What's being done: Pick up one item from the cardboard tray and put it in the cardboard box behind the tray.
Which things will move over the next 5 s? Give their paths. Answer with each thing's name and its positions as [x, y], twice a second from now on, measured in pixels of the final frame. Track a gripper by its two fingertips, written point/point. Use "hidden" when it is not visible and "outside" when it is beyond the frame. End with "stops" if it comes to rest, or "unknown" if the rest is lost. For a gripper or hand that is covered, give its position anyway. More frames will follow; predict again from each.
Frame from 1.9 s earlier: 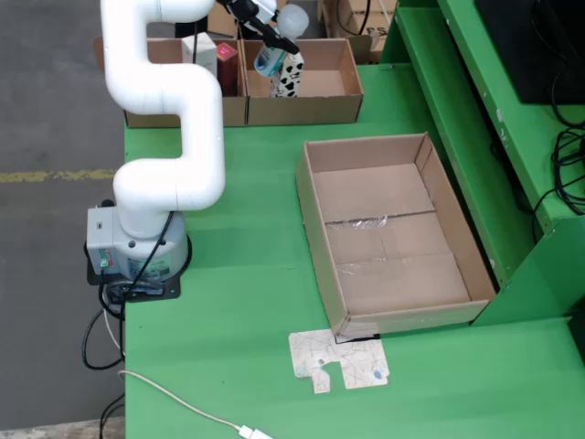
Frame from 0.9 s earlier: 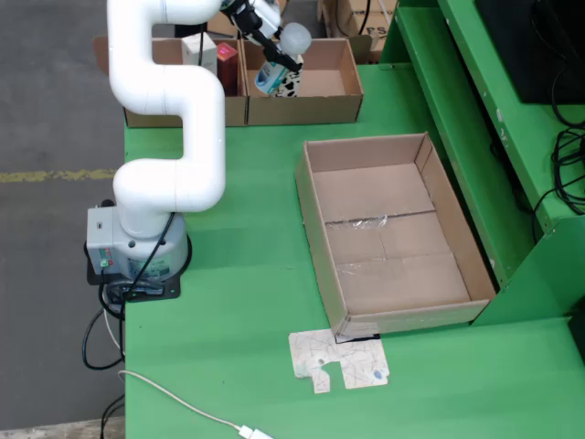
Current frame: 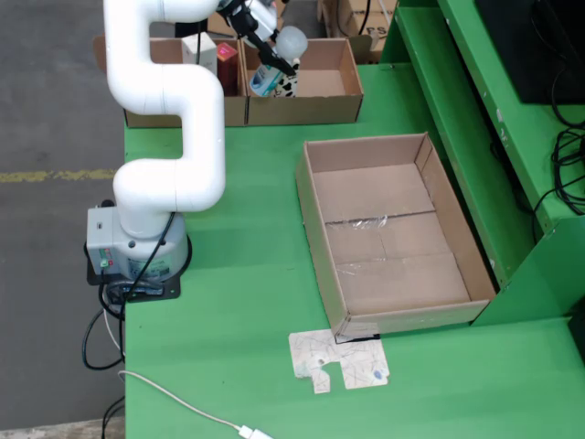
white bottle with teal label: [276, 63] [277, 59] [280, 64] [283, 69] [286, 72] [289, 71] [292, 66] [292, 68] [291, 76] [291, 85] [281, 77]
white carton with black spots: [284, 78] [289, 77] [293, 78] [297, 79] [299, 81] [301, 81] [303, 80] [303, 80] [303, 84] [304, 89] [296, 82]
black robot gripper: [293, 74]/[290, 60] [294, 69]/[291, 57] [296, 75]/[293, 61] [299, 80]/[296, 67] [301, 86]/[299, 72] [304, 84]/[302, 70] [307, 78]/[306, 65] [308, 81]/[306, 67] [307, 90]/[305, 76] [306, 99]/[305, 85] [298, 92]/[296, 78]

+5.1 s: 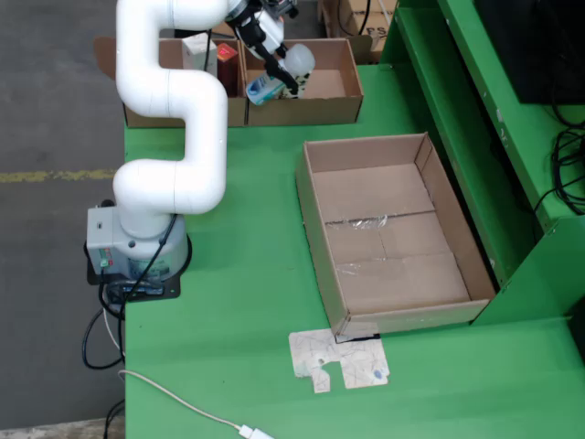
white bottle with teal label: [279, 75] [279, 63] [278, 59] [278, 59] [278, 59] [278, 59] [278, 59] [278, 62] [267, 73] [261, 79] [261, 79]
white carton with black spots: [294, 80] [292, 77] [292, 76] [292, 76] [292, 76] [292, 76] [292, 76] [290, 74] [286, 71] stops
black robot gripper: [296, 90]/[293, 76] [297, 75]/[293, 62] [295, 71]/[292, 59] [295, 71]/[292, 59] [295, 71]/[292, 59] [295, 71]/[292, 59] [295, 71]/[292, 59] [295, 73]/[292, 56] [291, 79]/[289, 48] stops

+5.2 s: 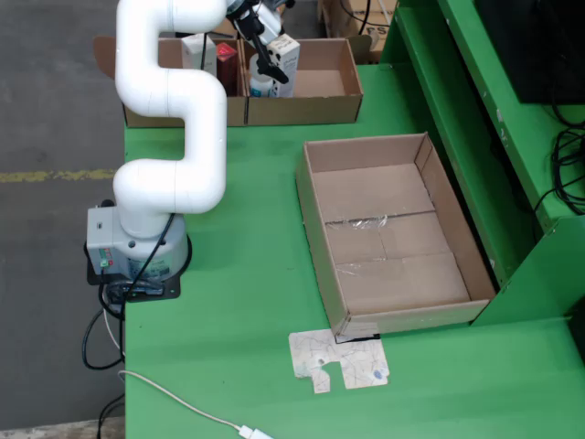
black robot gripper: [287, 81]/[286, 45] [287, 81]/[286, 45] [287, 81]/[286, 45] [290, 78]/[287, 43] [296, 69]/[291, 40] [304, 65]/[298, 44] [312, 63]/[306, 50] [319, 65]/[314, 59] [324, 75]/[320, 71] [327, 88]/[325, 84] [330, 103]/[329, 98]

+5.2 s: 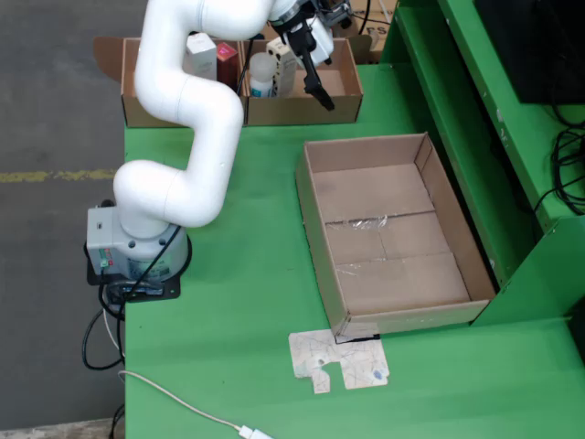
black robot gripper: [331, 109]/[331, 104] [334, 123]/[334, 118] [343, 130]/[343, 125] [350, 133]/[351, 129] [355, 144]/[356, 139] [361, 156]/[362, 152] [366, 168]/[368, 164] [373, 181]/[374, 178] [379, 198]/[381, 194] [385, 214]/[387, 210] [389, 223]/[392, 220]

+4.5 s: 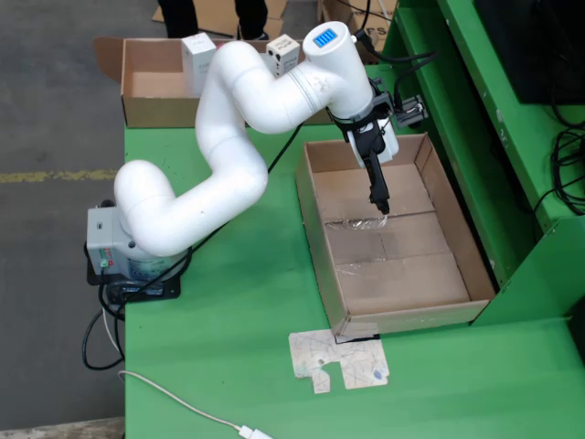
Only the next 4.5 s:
black robot gripper: [385, 214]/[387, 210] [389, 223]/[392, 220] [392, 230]/[395, 226] [393, 231]/[395, 228] [393, 231]/[395, 228] [391, 235]/[393, 231] [385, 243]/[387, 240] stops

